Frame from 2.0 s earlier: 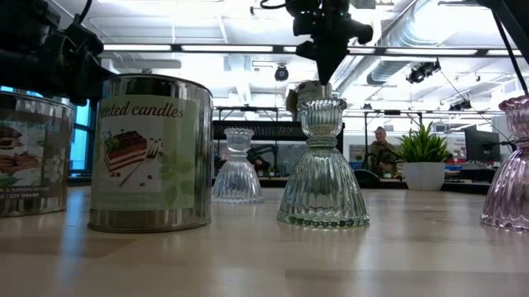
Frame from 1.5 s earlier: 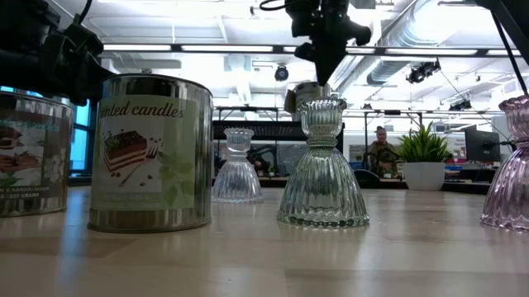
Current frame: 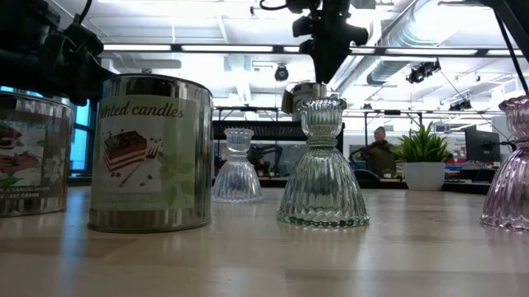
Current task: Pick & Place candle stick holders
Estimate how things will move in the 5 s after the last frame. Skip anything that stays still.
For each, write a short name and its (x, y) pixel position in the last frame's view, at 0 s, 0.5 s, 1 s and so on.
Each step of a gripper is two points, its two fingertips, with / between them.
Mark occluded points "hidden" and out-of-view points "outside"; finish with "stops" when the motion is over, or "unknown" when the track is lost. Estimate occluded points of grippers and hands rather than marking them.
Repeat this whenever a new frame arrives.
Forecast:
robot's right gripper: (326, 84)/(320, 84) (330, 80)/(325, 81) (338, 69)/(333, 71) (334, 59)/(329, 63) (370, 75)/(365, 79) (434, 89)/(428, 93) (519, 99)/(500, 116) outside outside outside outside/(524, 186)

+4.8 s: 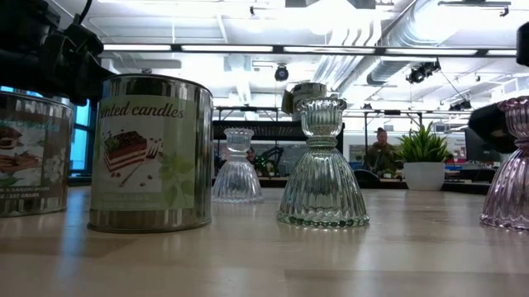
pink glass candlestick holder: (523, 165) (527, 165) (527, 165) (527, 165) (527, 165) (510, 161) (479, 154) (419, 149) (377, 142) (361, 141) (352, 148)
robot's left gripper: (148, 102)/(139, 92) (148, 102)/(139, 92) (148, 102)/(139, 92) (148, 102)/(139, 92) (148, 102)/(139, 92) (148, 102)/(139, 93) (148, 102)/(139, 92) (148, 102)/(139, 92) (148, 102)/(139, 93) (148, 102)/(139, 92) (151, 83)/(144, 70)
robot's right gripper: outside outside/(514, 168) outside/(488, 156) outside/(493, 157) outside/(505, 149) outside/(523, 143) (475, 135)/(449, 140) (395, 145)/(385, 147) (365, 128)/(359, 132) (347, 134)/(343, 138) (341, 138)/(338, 141)

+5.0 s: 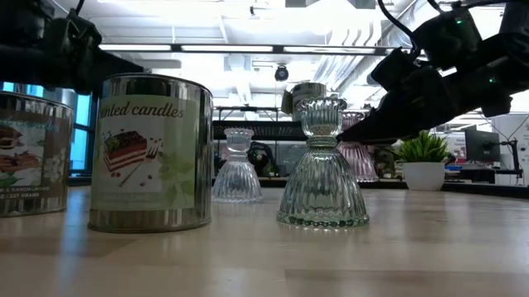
pink glass candlestick holder: (352, 148) (347, 147) (349, 147) (335, 136) (321, 125) (312, 118) (312, 121) stops
robot's left gripper: (151, 83)/(144, 70) (186, 70)/(179, 62) (266, 73)/(257, 74) (303, 72)/(285, 82) (309, 74)/(289, 90) (304, 77)/(279, 93) (306, 85)/(281, 102) (306, 85)/(284, 103) (304, 87)/(283, 104) (303, 88)/(280, 104) (299, 91)/(285, 100)
robot's right gripper: (341, 138)/(338, 141) (335, 138)/(331, 140) (336, 137)/(331, 141) (325, 120)/(319, 126) (309, 107)/(302, 113) (303, 107)/(297, 112) stops

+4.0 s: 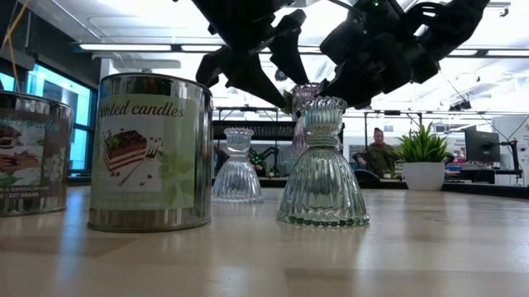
pink glass candlestick holder: (313, 121) (315, 121) (316, 121) (318, 121) (322, 121) (324, 120) (312, 141) (285, 84) (260, 59) (235, 82) (215, 101)
robot's left gripper: (304, 87)/(283, 104) (303, 88)/(280, 104) (299, 91)/(285, 100) (308, 106)/(297, 115) (306, 108)/(302, 112) (304, 110)/(302, 112) (294, 115)/(293, 116) (277, 43)/(276, 43) (245, 57)/(245, 57) (220, 82)/(221, 82) (222, 93)/(223, 93)
robot's right gripper: (304, 109)/(298, 114) (302, 107)/(297, 112) (302, 107)/(297, 112) (304, 111)/(298, 115) (304, 110)/(298, 114) (305, 111)/(298, 115) (315, 107)/(305, 116) (339, 93)/(330, 103) stops

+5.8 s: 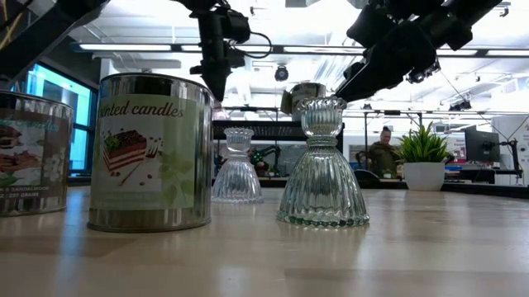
pink glass candlestick holder: (212, 101) (216, 105) (212, 104) (210, 107) (212, 108) (214, 110) (217, 112) stops
robot's left gripper: (219, 98)/(220, 98) (221, 99)/(222, 99) (219, 99)/(220, 99) (218, 103)/(219, 103) (219, 103)/(221, 103) (221, 103)/(225, 103) (223, 103)/(228, 102) (222, 103)/(228, 102) (222, 98)/(227, 97) (218, 86)/(223, 86) (217, 55)/(222, 53)

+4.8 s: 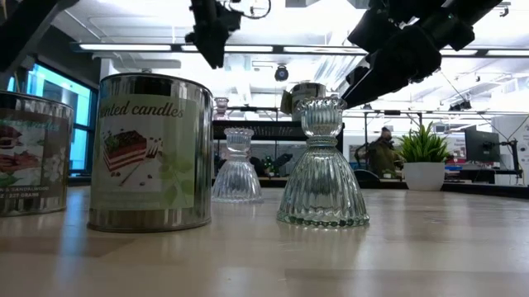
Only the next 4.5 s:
robot's left gripper: (216, 66)/(221, 65) (223, 40)/(228, 38) (185, 51)/(190, 50) (132, 87)/(139, 86) (140, 113)/(151, 111) (135, 133)/(145, 133) (137, 136)/(145, 136) (144, 135)/(145, 135) (166, 113)/(166, 113) (166, 111)/(166, 111)
robot's right gripper: (343, 105)/(334, 110) (347, 113)/(338, 118) (357, 124)/(347, 128) (354, 122)/(345, 125) stops

